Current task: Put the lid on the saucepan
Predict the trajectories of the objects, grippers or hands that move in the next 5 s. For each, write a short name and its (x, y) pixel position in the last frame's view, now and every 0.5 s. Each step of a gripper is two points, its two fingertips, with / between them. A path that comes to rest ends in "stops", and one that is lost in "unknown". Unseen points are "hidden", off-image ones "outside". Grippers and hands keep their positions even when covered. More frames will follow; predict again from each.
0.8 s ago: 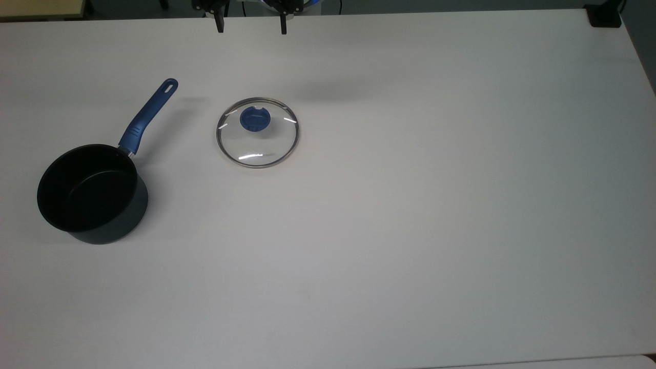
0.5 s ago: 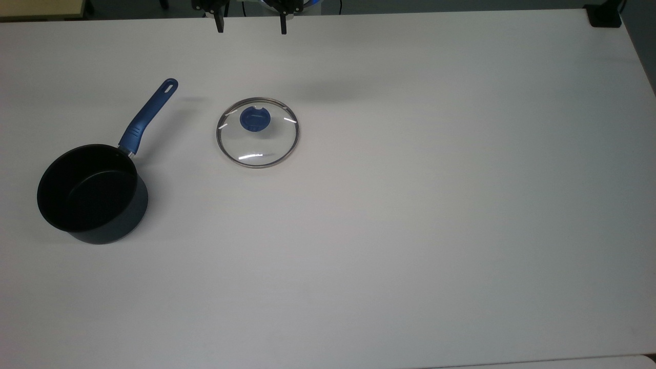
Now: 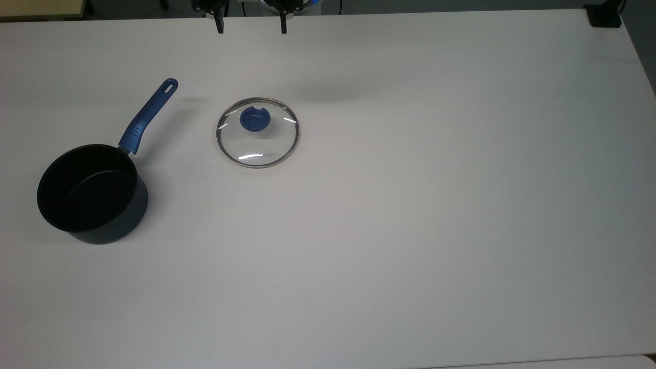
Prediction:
glass lid with blue knob: (257, 132) (257, 132) (256, 132) (252, 128) (249, 127) (249, 130) (215, 145) (161, 161) (90, 180) (84, 184) (90, 180)
gripper: (223, 30)/(280, 31) (223, 53)/(274, 51) (227, 103)/(271, 112) (228, 118)/(266, 126) (230, 117)/(265, 127) (237, 120)/(265, 128) (218, 117)/(250, 127) (135, 153)/(167, 168) (59, 161)/(91, 178) stops

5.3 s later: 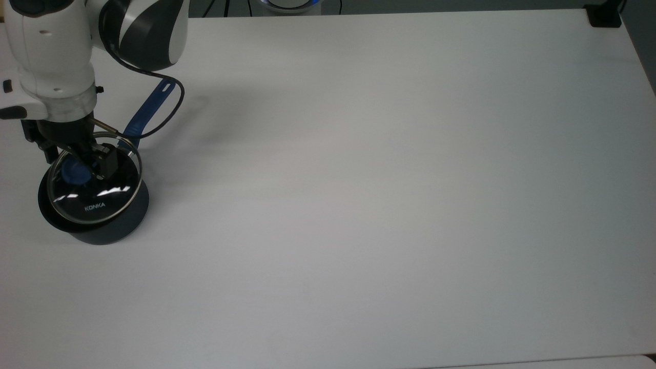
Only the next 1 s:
gripper: (55, 160)/(96, 181) (34, 109)/(82, 137) (132, 36)/(187, 57)

